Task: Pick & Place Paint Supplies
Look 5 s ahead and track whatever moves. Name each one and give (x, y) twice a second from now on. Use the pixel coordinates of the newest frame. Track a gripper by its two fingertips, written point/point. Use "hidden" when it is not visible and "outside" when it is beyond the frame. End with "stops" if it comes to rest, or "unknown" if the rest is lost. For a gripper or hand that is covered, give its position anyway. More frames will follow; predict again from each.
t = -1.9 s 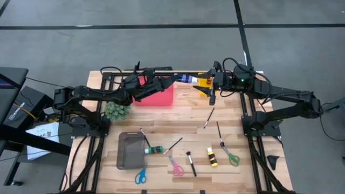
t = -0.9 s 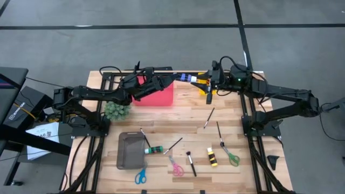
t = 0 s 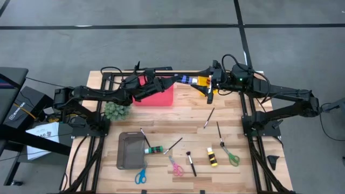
purple paint bottle: (186, 79) (186, 79) (193, 73) (197, 69) (199, 67) (202, 66) (203, 69) (205, 74) (205, 77) (204, 76) (203, 75)
robot's left gripper: (180, 78)/(179, 78) (179, 78)/(179, 78) (181, 90)/(183, 92) (179, 95)/(181, 98) (176, 100)/(179, 104) (176, 104)/(178, 108) stops
robot's right gripper: (191, 85)/(192, 75) (191, 83)/(192, 78) (196, 78)/(197, 73) (204, 68)/(205, 64) (200, 66)/(202, 63) (201, 67)/(203, 65) (206, 75)/(208, 73) (205, 77)/(207, 75) (202, 77)/(204, 75) stops

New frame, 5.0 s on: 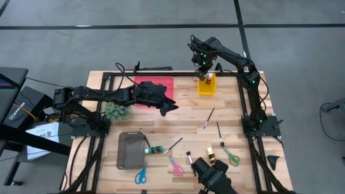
robot's left gripper: (175, 103)/(178, 107) (175, 102)/(178, 106) (175, 102)/(178, 106) (175, 102)/(178, 106) (175, 102)/(178, 106) (175, 102)/(178, 107) (175, 108)/(177, 112) (169, 105)/(171, 111) (160, 125)/(161, 132) (156, 143)/(156, 151) (156, 143)/(156, 152)
robot's right gripper: (203, 75)/(205, 72) (203, 76)/(205, 73) (203, 76)/(205, 73) (201, 76)/(204, 73) (201, 77)/(204, 72) (198, 74)/(202, 70) (198, 83)/(201, 78) (207, 97)/(210, 91) (207, 109)/(211, 106) (204, 122)/(206, 117) (205, 133)/(206, 127)

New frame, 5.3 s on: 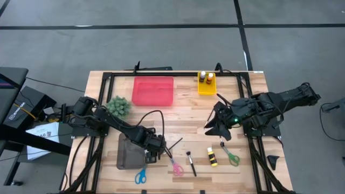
green paint bottle: (154, 150) (154, 150) (154, 150) (166, 138) (175, 127) (182, 103) (182, 95) (181, 91) (181, 89) (182, 88) (184, 87)
robot's left gripper: (155, 144)/(155, 153) (155, 145)/(155, 153) (156, 146)/(156, 151) (167, 136)/(168, 141) (179, 124)/(180, 129) (185, 97)/(187, 99) (183, 93)/(183, 89) (181, 88)/(180, 84) stops
robot's right gripper: (205, 134)/(205, 128) (205, 133)/(205, 127) (205, 133)/(205, 127) (205, 134)/(204, 127) (195, 124)/(194, 113) (196, 115)/(196, 103) (196, 109)/(198, 94) (187, 107)/(188, 95) (183, 98)/(184, 86) (180, 96)/(181, 89) (182, 95)/(182, 91)

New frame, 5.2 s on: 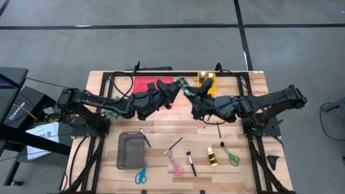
green paint bottle: (184, 87) (203, 74) hidden hidden (205, 82) (205, 83) (203, 85) hidden hidden hidden (203, 86)
robot's left gripper: (181, 86)/(180, 81) (173, 82)/(177, 82) (153, 73)/(159, 77) (152, 73)/(158, 79) (152, 74)/(159, 79) (152, 73)/(159, 78) (153, 74)/(160, 78) (153, 74)/(160, 79) (153, 74)/(160, 79) (154, 76)/(160, 82) (155, 77)/(161, 83)
robot's right gripper: (185, 91)/(186, 87) (202, 73)/(205, 68) (203, 74)/(206, 71) (203, 78)/(205, 76) (204, 79)/(207, 77) (204, 81)/(207, 79) (200, 83)/(203, 81) (199, 84)/(202, 82) (199, 83)/(205, 78) (204, 90)/(208, 87) (212, 122)/(217, 120)

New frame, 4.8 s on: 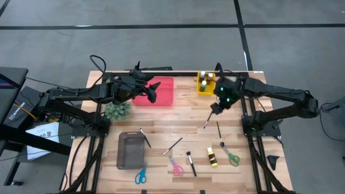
robot's left gripper: (154, 76)/(160, 82) (156, 78)/(161, 85) (157, 81)/(162, 88) (157, 83)/(163, 90) stops
robot's right gripper: (212, 114)/(216, 111) (209, 135)/(216, 131) (206, 151)/(214, 146) (204, 153)/(211, 149) (205, 152)/(212, 147) (208, 152)/(213, 149) (210, 147)/(210, 147) (220, 157)/(222, 155) (217, 159)/(227, 160) (213, 154)/(222, 157) (206, 153)/(214, 156)

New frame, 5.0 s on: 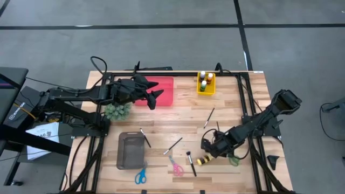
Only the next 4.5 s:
yellow paint bottle: (206, 159) (205, 157) (203, 155) (201, 151) (193, 139) (185, 127) (184, 128) (183, 130) (183, 128) (182, 125)
robot's right gripper: (206, 153)/(214, 156) (206, 166)/(214, 167) (203, 168)/(212, 169) (201, 151)/(209, 153) (201, 129)/(208, 133) (187, 114)/(194, 117) (184, 123)/(192, 125) (184, 128)/(192, 131) (179, 128)/(186, 127) (178, 122)/(178, 113)

